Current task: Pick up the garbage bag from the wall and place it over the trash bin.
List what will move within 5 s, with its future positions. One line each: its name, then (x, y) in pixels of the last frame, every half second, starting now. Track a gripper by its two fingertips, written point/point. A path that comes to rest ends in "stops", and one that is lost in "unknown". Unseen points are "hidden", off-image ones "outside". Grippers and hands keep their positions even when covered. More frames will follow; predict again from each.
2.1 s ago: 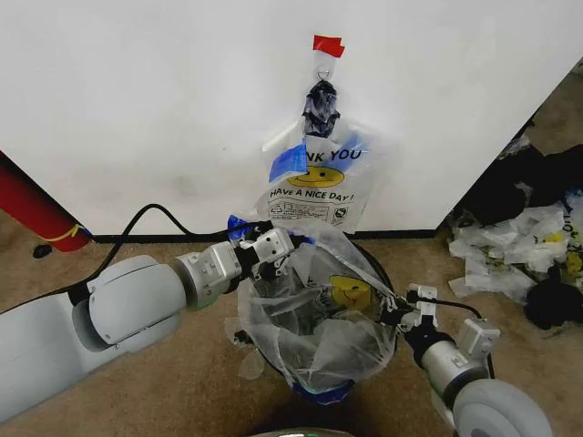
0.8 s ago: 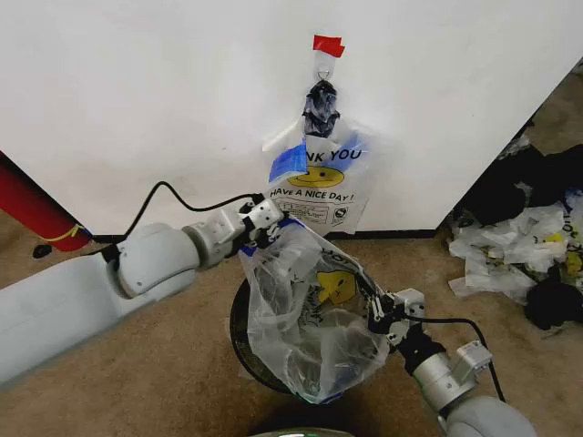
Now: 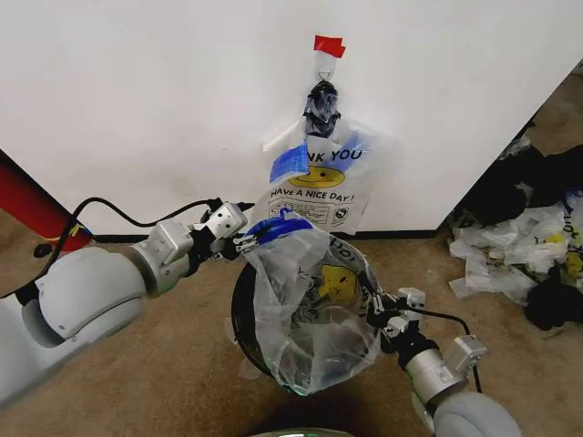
translucent smiley-face garbage bag: (313, 303) (323, 292) (333, 280) (340, 271) (336, 272) (337, 271) (337, 270) (336, 269) (336, 269) stops
black mesh trash bin: (305, 319) (315, 304) (324, 289) (331, 278) (328, 279) (329, 278) (330, 277) stops
robot's left gripper: (255, 205)/(270, 225) (225, 161)/(268, 191) (255, 216)/(295, 245) (290, 241)/(326, 270) (285, 238)/(316, 265) (285, 244)/(300, 256) (279, 239)/(284, 243) (266, 234)/(290, 254) (272, 239)/(283, 248) (277, 243)/(277, 243) (256, 238)/(256, 238)
robot's right gripper: (362, 275)/(362, 275) (370, 277)/(370, 277) (390, 278)/(390, 278) (386, 278)/(386, 278) (384, 277)/(384, 277) (390, 276)/(390, 276) stops

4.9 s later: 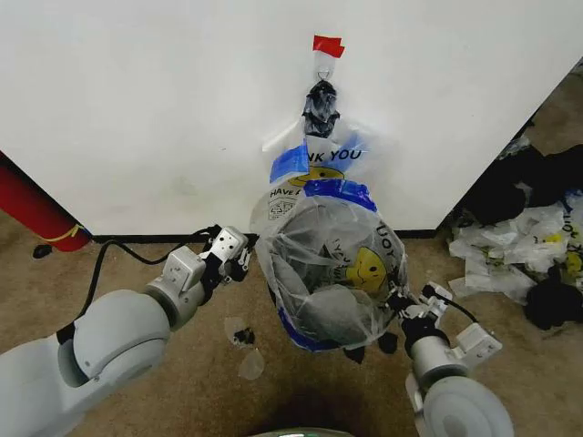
translucent smiley-face garbage bag: (332, 266) (335, 265) (336, 264) (345, 262) (354, 260) (363, 259) (360, 257) (358, 259) (357, 258) stops
black mesh trash bin: (332, 274) (335, 271) (339, 268) (345, 265) (352, 263) (358, 260) (356, 259) (353, 259) (353, 259) (353, 256) (355, 254)
robot's left gripper: (258, 236)/(258, 236) (249, 245)/(249, 245) (249, 239)/(253, 241) (249, 240)/(274, 250) (274, 302)/(307, 296) (286, 300)/(319, 294) (293, 298)/(318, 295) (307, 298)/(313, 297) (304, 301)/(304, 301) (284, 295)/(284, 295) (279, 295)/(279, 295)
robot's right gripper: (392, 274)/(392, 274) (393, 272)/(393, 272) (393, 274)/(393, 274) (397, 279)/(397, 279) (411, 286)/(411, 286) (413, 284)/(413, 284) (410, 282)/(410, 282) (407, 283)/(407, 283) (407, 283)/(407, 283) (403, 285)/(403, 285) (401, 287)/(401, 286)

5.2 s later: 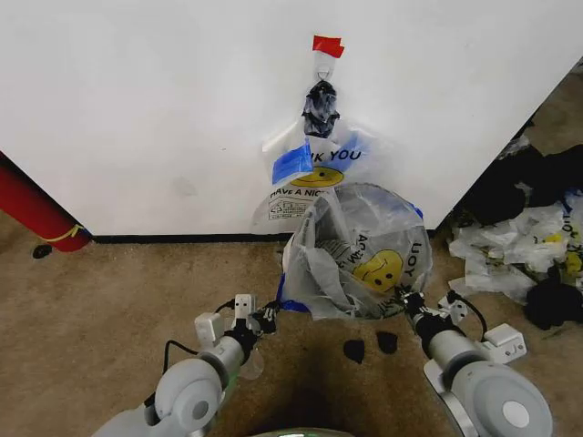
translucent smiley-face garbage bag: (354, 254) (355, 255) (356, 257) (349, 259) (339, 262) (337, 266) (355, 267) (351, 277) (349, 284) (347, 284) (343, 281)
black mesh trash bin: (356, 254) (357, 255) (357, 257) (351, 259) (340, 261) (338, 266) (355, 269) (353, 278) (351, 284) (348, 285) (343, 284)
robot's left gripper: (279, 300)/(280, 300) (258, 308)/(277, 310) (268, 311)/(302, 313) (278, 290)/(303, 294) (287, 271)/(292, 273) (282, 284)/(285, 285) (280, 283)/(281, 283) (279, 290)/(279, 290) (268, 281)/(287, 289) (276, 268)/(299, 279) (341, 274)/(344, 275)
robot's right gripper: (400, 287)/(400, 287) (402, 285)/(402, 285) (401, 287)/(401, 287) (400, 289)/(400, 289) (369, 292)/(369, 292) (374, 300)/(374, 300) (400, 298)/(400, 298) (400, 300)/(400, 299) (400, 298)/(400, 298) (397, 290)/(397, 290) (398, 285)/(398, 285)

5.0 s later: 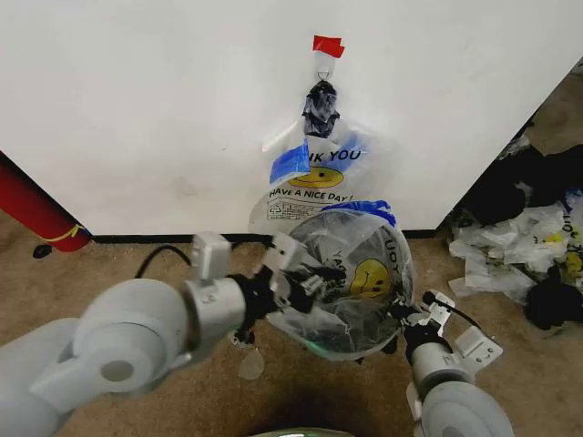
robot's left gripper: (341, 274)/(344, 275) (352, 257)/(352, 257) (344, 267)/(344, 267) (342, 271)/(342, 272) (332, 274)/(332, 274) (325, 275)/(325, 275) (334, 271)/(334, 271) (350, 261)/(350, 261) (345, 256)/(345, 256) (358, 263)/(358, 263) (356, 269)/(357, 269)

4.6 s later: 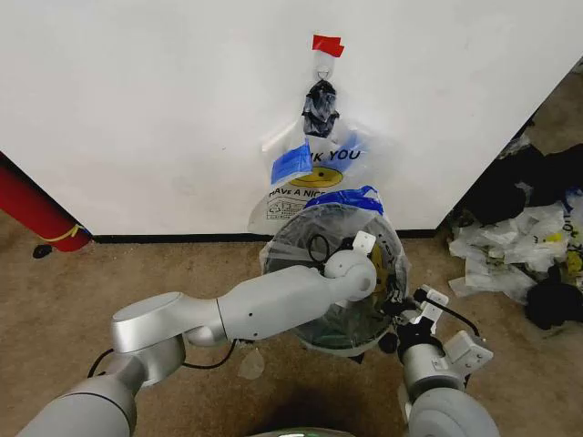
translucent smiley-face garbage bag: (335, 272) (334, 274) (335, 276) (336, 276) (334, 275) (333, 278) (333, 281) (320, 290) (304, 302) (297, 307) (294, 310)
black mesh trash bin: (336, 277) (334, 278) (335, 279) (336, 280) (334, 278) (333, 281) (333, 284) (320, 295) (304, 307) (297, 313) (294, 315)
robot's left gripper: (360, 265)/(360, 265) (357, 270)/(357, 270) (363, 291)/(363, 292) (369, 291)/(370, 292) (373, 281)/(384, 287) (367, 268)/(402, 286) (322, 243)/(365, 260) (295, 221)/(338, 232) (270, 199)/(306, 202) (268, 215)/(287, 219) (283, 225)/(284, 225)
robot's right gripper: (393, 275)/(392, 275) (392, 276)/(391, 276) (392, 276)/(392, 276) (388, 280)/(388, 280) (388, 276)/(388, 276) (388, 282)/(388, 282) (386, 281)/(386, 281) (383, 273)/(383, 273) (363, 281)/(363, 281) (353, 285)/(353, 285) (352, 286)/(352, 286)

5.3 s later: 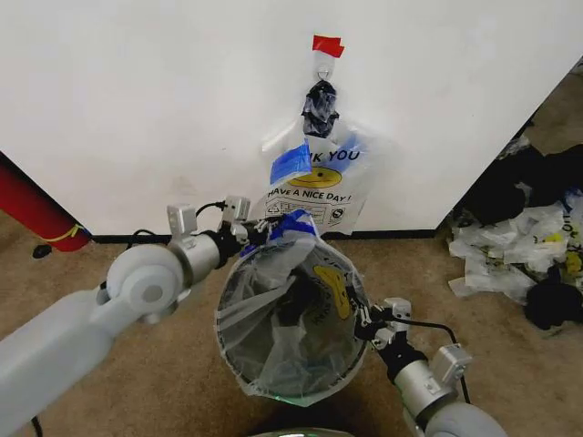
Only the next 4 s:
translucent smiley-face garbage bag: (292, 310) (292, 322) (291, 315) (314, 312) (311, 311) (306, 305) (302, 292) (296, 288) (296, 288)
black mesh trash bin: (292, 316) (292, 326) (291, 320) (314, 313) (311, 311) (306, 305) (302, 292) (296, 288) (296, 288)
robot's left gripper: (284, 216)/(284, 216) (286, 235)/(286, 235) (276, 216)/(292, 222) (264, 192)/(305, 207) (167, 222)/(209, 220) (97, 266)/(141, 250) (119, 269)/(162, 254) (124, 256)/(172, 251) (139, 260)/(193, 258)
robot's right gripper: (349, 287)/(349, 287) (347, 287)/(347, 287) (348, 286)/(348, 286) (371, 292)/(371, 292) (364, 297)/(364, 297) (361, 301)/(357, 299) (361, 294)/(343, 284) (444, 242)/(404, 239) (478, 264)/(427, 263)

